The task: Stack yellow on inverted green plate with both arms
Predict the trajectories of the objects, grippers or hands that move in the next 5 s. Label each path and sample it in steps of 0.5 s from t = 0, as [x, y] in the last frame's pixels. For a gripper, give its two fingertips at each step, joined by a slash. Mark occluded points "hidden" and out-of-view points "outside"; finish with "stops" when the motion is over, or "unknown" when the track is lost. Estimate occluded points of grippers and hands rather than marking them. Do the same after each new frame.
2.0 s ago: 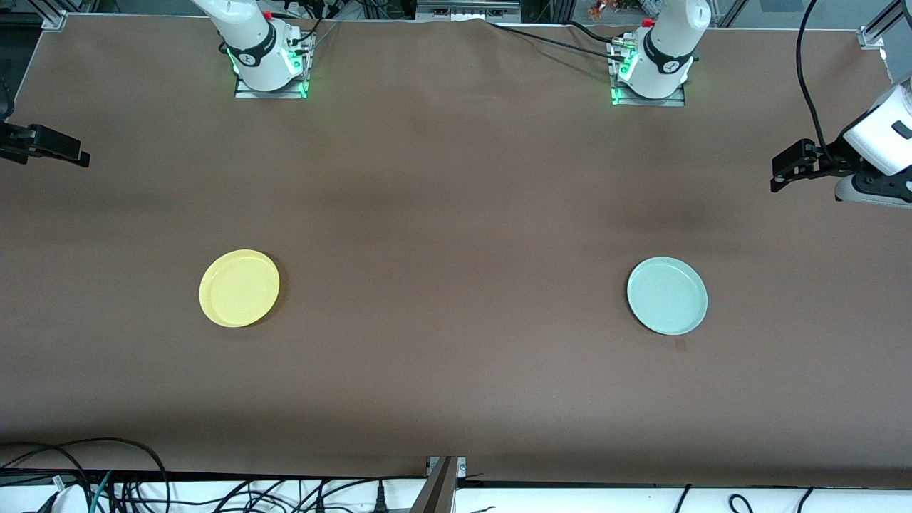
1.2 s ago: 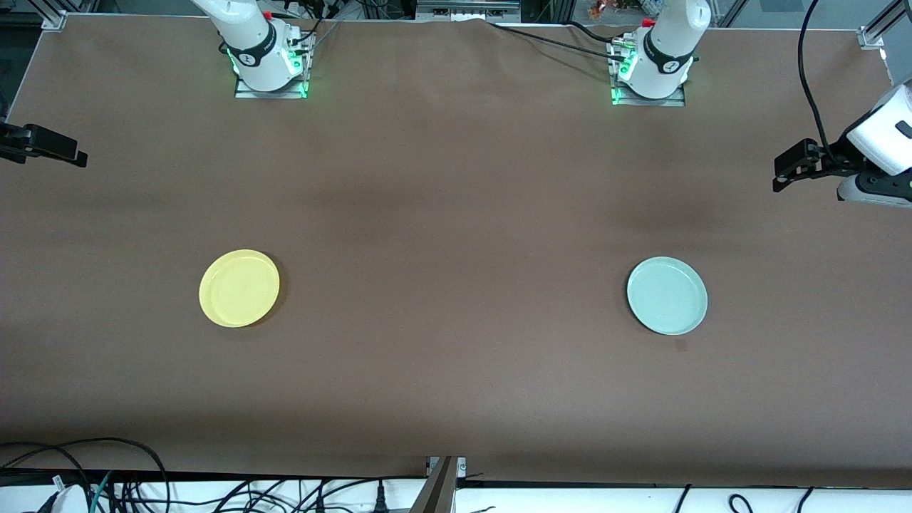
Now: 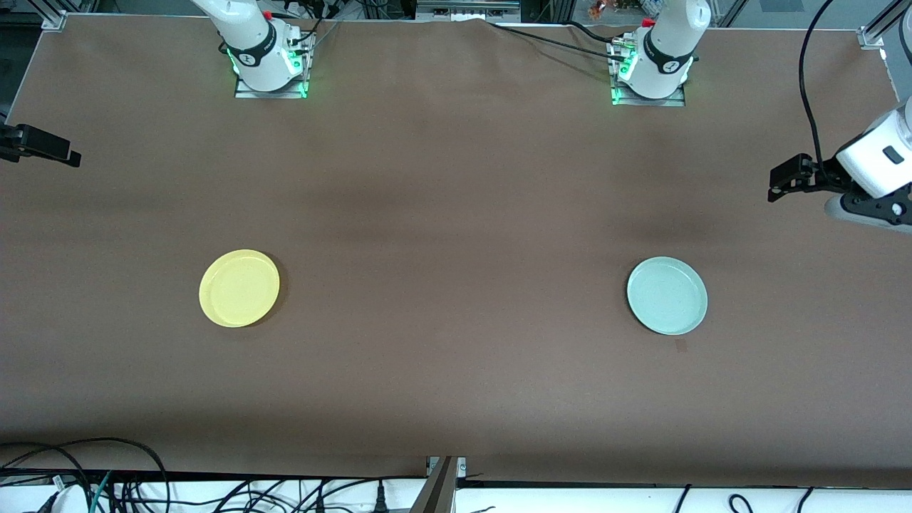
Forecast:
pale green plate: [667, 295] [667, 295] [667, 295] [667, 295] [667, 295] [666, 294] [662, 291] [659, 287] [639, 274] [603, 257] [578, 258]
robot's left gripper: [772, 197]/[830, 209] [767, 250]/[818, 267] [730, 296]/[771, 317] [710, 305]/[742, 328] [698, 300]/[725, 326] [688, 299]/[713, 325] [697, 311]/[703, 318] [696, 319]/[697, 320] [672, 306]/[673, 307] [611, 259]/[612, 260] [583, 252]/[583, 252]
robot's right gripper: [21, 156]/[76, 161] [21, 156]/[77, 161] [21, 156]/[77, 161] [21, 156]/[77, 161] [21, 157]/[76, 162] [21, 158]/[77, 163] [22, 158]/[77, 163] [36, 173]/[89, 178] [85, 232]/[129, 236] [144, 274]/[179, 279] [175, 285]/[206, 291]

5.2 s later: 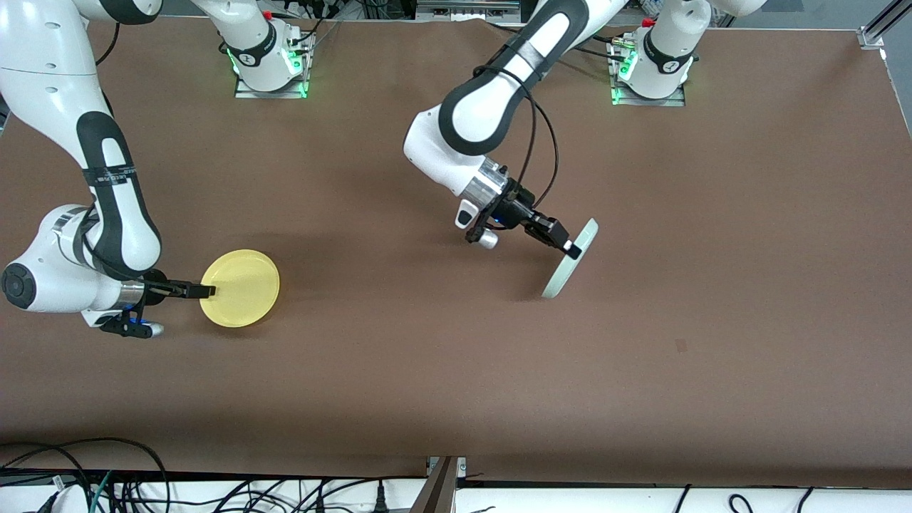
yellow plate: [239, 288] [239, 288] [241, 289] [242, 290] [240, 293] [230, 291] [242, 285] [266, 283] [287, 282] [351, 287] [419, 289]
pale green plate: [570, 258] [544, 258] [528, 254] [512, 251] [492, 247] [473, 250] [468, 257] [472, 263] [476, 268] stops
robot's left gripper: [578, 255]/[579, 255] [547, 245]/[547, 244] [524, 239]/[524, 239] [514, 233]/[515, 231] [481, 229]/[498, 223] [449, 235]/[481, 232] [438, 248]/[475, 246] [437, 260]/[476, 258] [447, 257]/[487, 255] [545, 277]/[594, 280] [648, 264]/[706, 274]
robot's right gripper: [179, 285]/[211, 290] [188, 283]/[214, 287] [201, 282]/[214, 284] [208, 283]/[209, 283] [204, 288]/[204, 288] [186, 289]/[187, 289] [200, 283]/[201, 283] [210, 282]/[211, 282] [228, 279]/[229, 279] [311, 283]/[312, 283] [385, 281]/[386, 281]

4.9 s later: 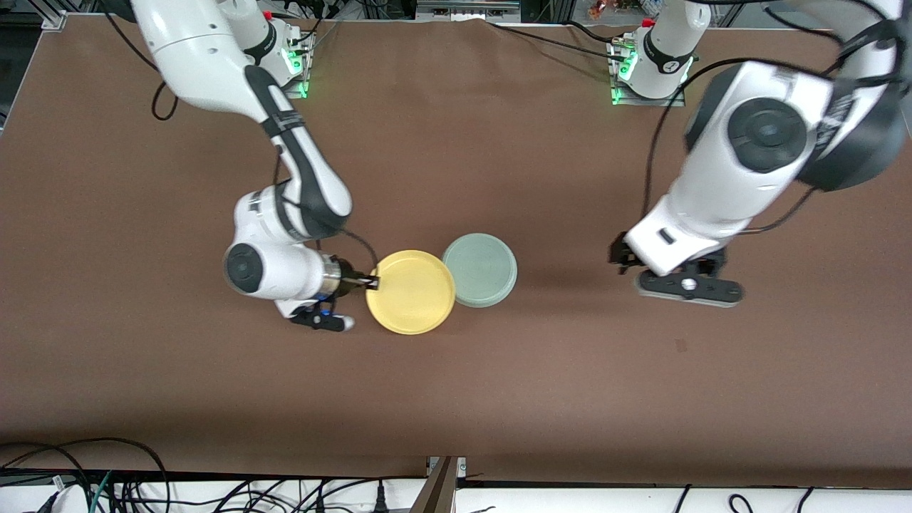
yellow plate: [410, 292] [465, 270] [473, 265] stops
robot's left gripper: [630, 267]/[686, 276] [733, 236]/[796, 244] [783, 212]/[841, 211] stops
robot's right gripper: [374, 282]/[375, 282] [428, 260]/[429, 260] [438, 256]/[438, 256] [437, 256]/[444, 258] [365, 268]/[399, 275] [251, 268]/[291, 272] [155, 247]/[201, 251] [73, 192]/[125, 196] [45, 160]/[105, 162] [59, 156]/[116, 157] [52, 154]/[109, 155]

